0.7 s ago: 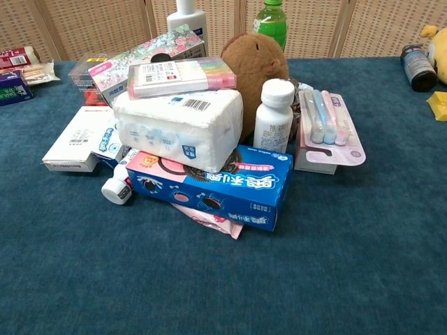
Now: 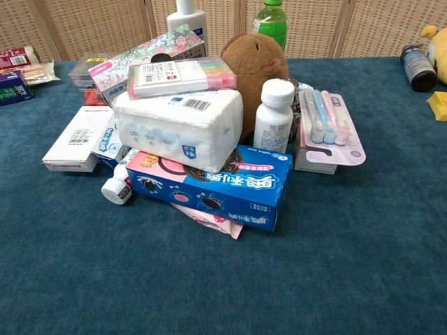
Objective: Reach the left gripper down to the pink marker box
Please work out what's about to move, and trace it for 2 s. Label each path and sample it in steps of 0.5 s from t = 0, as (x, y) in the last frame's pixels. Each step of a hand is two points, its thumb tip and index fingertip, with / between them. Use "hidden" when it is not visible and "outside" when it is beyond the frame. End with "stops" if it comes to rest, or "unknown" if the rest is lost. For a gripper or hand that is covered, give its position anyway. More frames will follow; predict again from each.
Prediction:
five-fingered robot hand: outside (73, 60)/(94, 0) (171, 86)/(196, 20) (190, 100)/(209, 40) (192, 104)/(207, 63)

